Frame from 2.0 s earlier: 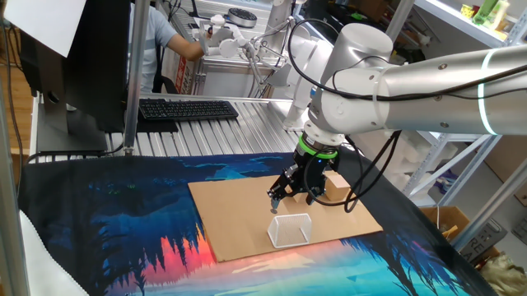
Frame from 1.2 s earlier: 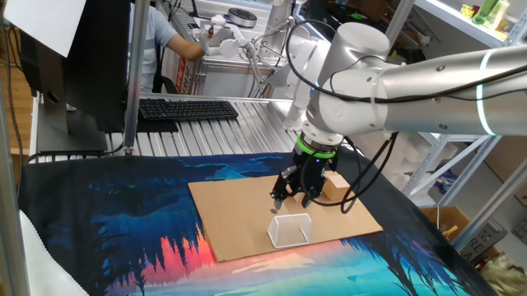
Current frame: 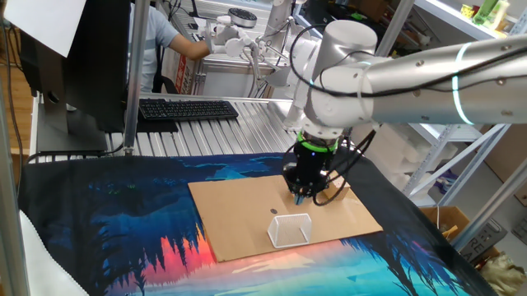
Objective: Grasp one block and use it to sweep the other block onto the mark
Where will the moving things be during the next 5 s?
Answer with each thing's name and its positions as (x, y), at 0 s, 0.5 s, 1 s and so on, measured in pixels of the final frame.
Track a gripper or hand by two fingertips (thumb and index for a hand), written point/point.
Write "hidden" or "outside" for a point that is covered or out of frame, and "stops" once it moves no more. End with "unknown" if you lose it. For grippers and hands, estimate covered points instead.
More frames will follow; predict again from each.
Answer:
operator's hand: (226, 32)/(221, 26) (229, 29)/(225, 24) (232, 26)/(228, 21) (236, 25)/(232, 20) (233, 25)/(228, 19) (220, 22)/(214, 16) (208, 21)/(203, 15) (208, 25)/(203, 19) (218, 25)/(213, 19) (231, 26)/(227, 20) (234, 28)/(230, 22)
gripper: (298, 203)/(298, 203) (302, 192)/(302, 192) (306, 182)/(306, 182) (315, 177)/(315, 177) (316, 178)/(316, 178) (316, 178)/(316, 178) (316, 177)/(316, 177) (316, 174)/(316, 174) (323, 167)/(323, 167) (340, 162)/(340, 162) (348, 161)/(348, 161)

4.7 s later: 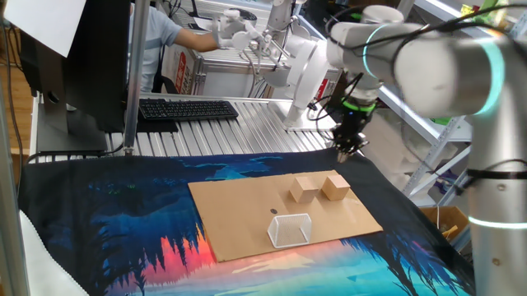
operator's hand: (234, 26)/(230, 21) (234, 28)/(230, 23) (234, 31)/(230, 25) (232, 34)/(228, 28) (231, 36)/(227, 30) (232, 38)/(228, 33) (232, 42)/(228, 36) (232, 43)/(228, 37) (232, 44)/(228, 38) stops
gripper: (340, 162)/(340, 162) (348, 161)/(348, 161) (345, 163)/(346, 164) (339, 165)/(343, 169) (334, 165)/(343, 174) (334, 167)/(344, 178) (333, 171)/(343, 181) (333, 174)/(343, 184) (333, 174)/(342, 185) (332, 172)/(344, 185) (331, 177)/(343, 191)

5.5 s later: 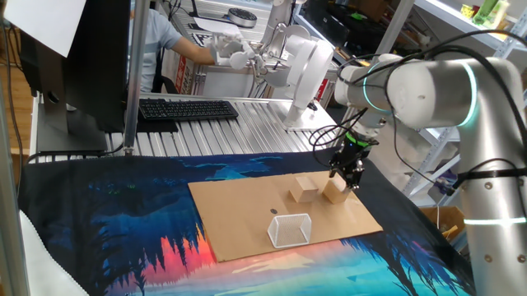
wooden block: (337, 190) (337, 190) (337, 191) (336, 190) (334, 190) (332, 190) (329, 190) (325, 189) (322, 189) (317, 189) (311, 190)
operator's hand: (231, 48)/(227, 42) (232, 49)/(228, 43) (233, 50)/(229, 44) (233, 50)/(229, 44) (232, 49)/(227, 44) (230, 49)/(226, 44) (228, 49)/(223, 44) (225, 49)/(220, 43) (222, 49)/(218, 43) (219, 48)/(215, 43) (215, 48)/(211, 42)
gripper: (331, 178)/(344, 192) (332, 180)/(346, 195) (333, 183)/(345, 196) (334, 184)/(344, 195) (332, 183)/(341, 194) (330, 183)/(338, 194) (326, 182)/(334, 193) (322, 182)/(330, 193) (318, 182)/(325, 193) (315, 182)/(322, 193) (310, 183)/(316, 195)

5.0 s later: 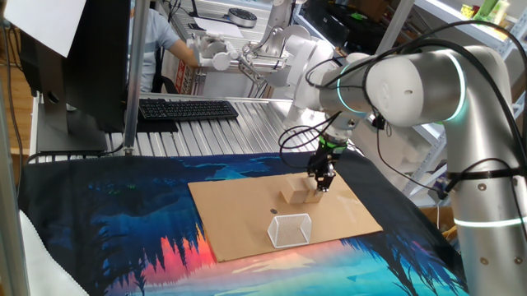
wooden block: (311, 190) (308, 191) (305, 193) (303, 194) (304, 194) (306, 192) (306, 192) (306, 192) (306, 192) (303, 192) (298, 191)
wooden block: (294, 191) (290, 191) (286, 192) (283, 192) stops
operator's hand: (215, 48)/(211, 42) (213, 48)/(209, 42) (211, 48)/(207, 42) (210, 48)/(206, 42) (210, 48)/(206, 42) (216, 43)/(212, 37) (225, 34)/(221, 28) (231, 33)/(226, 27) (233, 36)/(229, 31) (232, 37)/(227, 31) (229, 35)/(224, 29)
gripper: (310, 183)/(317, 194) (307, 186)/(314, 197) (302, 186)/(308, 198) (300, 188)/(306, 200) (301, 187)/(307, 199) (304, 185)/(311, 196) (304, 186)/(312, 196) (303, 186)/(312, 197) (303, 186)/(312, 198) (301, 185)/(309, 196) (296, 184)/(304, 195)

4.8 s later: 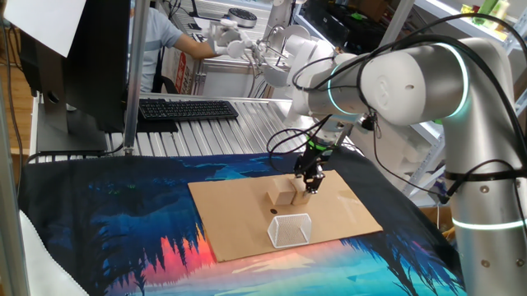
wooden block: (300, 192) (297, 191) (295, 191) (292, 191) (291, 190) (292, 189) (292, 184) stops
wooden block: (282, 192) (279, 192) (277, 192) (274, 192) (272, 192) stops
operator's hand: (230, 35)/(226, 30) (227, 35)/(223, 29) (227, 34)/(222, 29) (225, 34)/(221, 28) (224, 33)/(220, 28) (225, 32)/(221, 27) (224, 29)/(220, 23) (225, 26)/(220, 21) (226, 24)/(222, 18) (231, 23)/(227, 17) (236, 25)/(231, 19)
gripper: (297, 184)/(304, 196) (294, 183)/(302, 195) (292, 182)/(299, 194) (290, 183)/(297, 195) (287, 183)/(294, 195) (290, 181)/(298, 192) (290, 177)/(299, 188) (289, 174)/(298, 185) stops

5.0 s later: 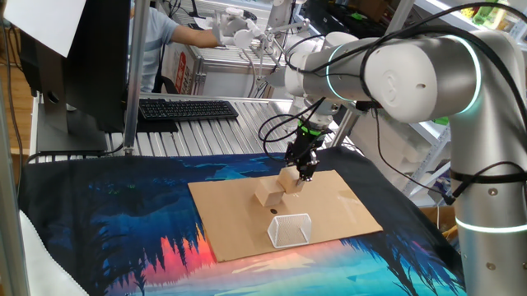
wooden block: (291, 180) (291, 182) (289, 181) (286, 176) (281, 173) (272, 170) (265, 168) (261, 168) (260, 168) stops
operator's hand: (236, 25)/(231, 19) (240, 23)/(236, 17) (239, 21)/(235, 16) (237, 21)/(233, 15) (234, 20)/(230, 14) (227, 18)/(223, 13) (223, 18)/(219, 12) (221, 18)/(217, 13) stops
gripper: (288, 173)/(298, 184) (288, 174)/(299, 185) (288, 172)/(297, 184) (286, 168)/(295, 180) (280, 165)/(290, 177) (270, 165)/(282, 175) (258, 161)/(272, 170) (252, 163)/(268, 169) (250, 165)/(266, 169) (249, 166)/(265, 169) (248, 170)/(264, 172)

